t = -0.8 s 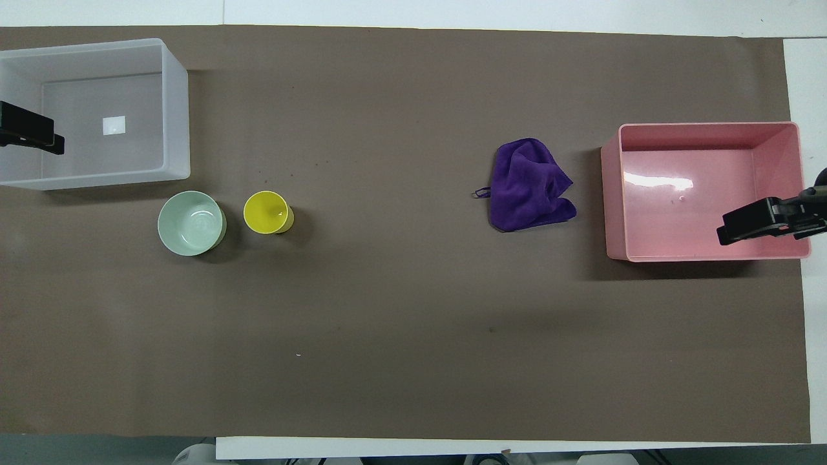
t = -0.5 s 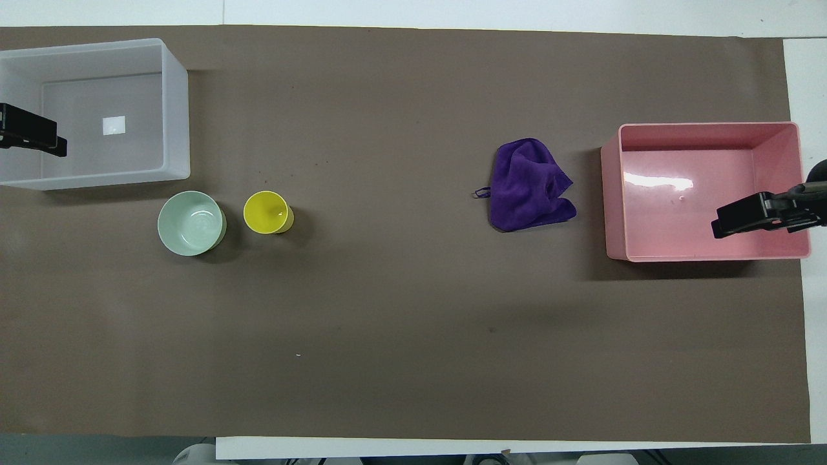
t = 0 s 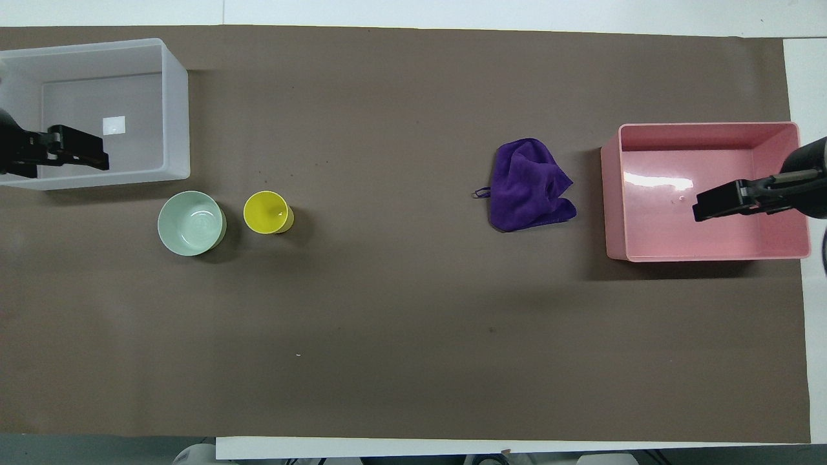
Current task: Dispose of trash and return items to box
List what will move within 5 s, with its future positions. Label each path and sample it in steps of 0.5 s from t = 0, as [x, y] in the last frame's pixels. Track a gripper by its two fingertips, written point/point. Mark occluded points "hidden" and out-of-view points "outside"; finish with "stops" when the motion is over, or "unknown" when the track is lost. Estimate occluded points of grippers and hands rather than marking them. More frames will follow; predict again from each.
pale green bowl: [191, 223] [191, 223] [191, 223] [196, 225] [189, 220] [150, 172] [119, 121] [129, 116] [129, 124] stops
purple cloth: [529, 187] [529, 187] [529, 187] [529, 187] [531, 187] [573, 189] [645, 194] [703, 206] [680, 209] [670, 211] [668, 212]
robot's left gripper: [94, 159]/[26, 166] [149, 220]/[93, 230] [176, 237]/[136, 246] [175, 233]/[169, 234] [155, 225]/[153, 226] [80, 176]/[78, 177] [85, 123]/[83, 124] [103, 130]/[98, 132] [87, 105]/[50, 119] [210, 156]/[158, 169] [255, 213]/[210, 223]
robot's right gripper: [768, 209]/[701, 215] [651, 176]/[597, 186] [574, 173]/[528, 181] [543, 186]/[517, 190] [532, 188]/[531, 188] [573, 189]/[571, 189] [673, 200]/[671, 200] [730, 213]/[728, 213] [696, 211]/[694, 211] [715, 209]/[683, 208] [754, 207]/[698, 208]

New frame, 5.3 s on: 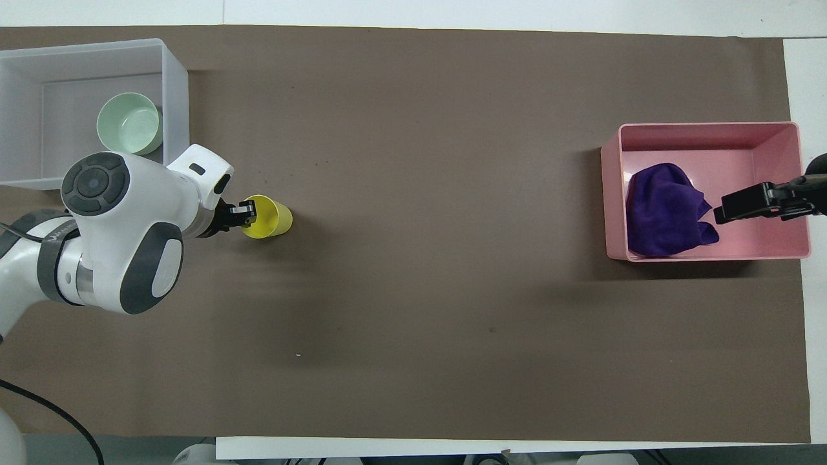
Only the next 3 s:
yellow cup: [265, 217] [260, 184] [169, 114] [107, 115] [116, 129] [122, 134] [123, 134]
robot's left gripper: [247, 219]/[223, 225] [238, 189]/[236, 189] [111, 112]/[109, 113] [70, 120]/[68, 121] [106, 139]/[99, 144] [81, 102]/[35, 128] [58, 131]/outside
robot's right gripper: [777, 213]/[716, 216] [815, 225]/[748, 230] [802, 216]/[732, 227] [803, 217]/[732, 228] [797, 214]/[730, 222] [785, 209]/[720, 217] [787, 209]/[721, 217]

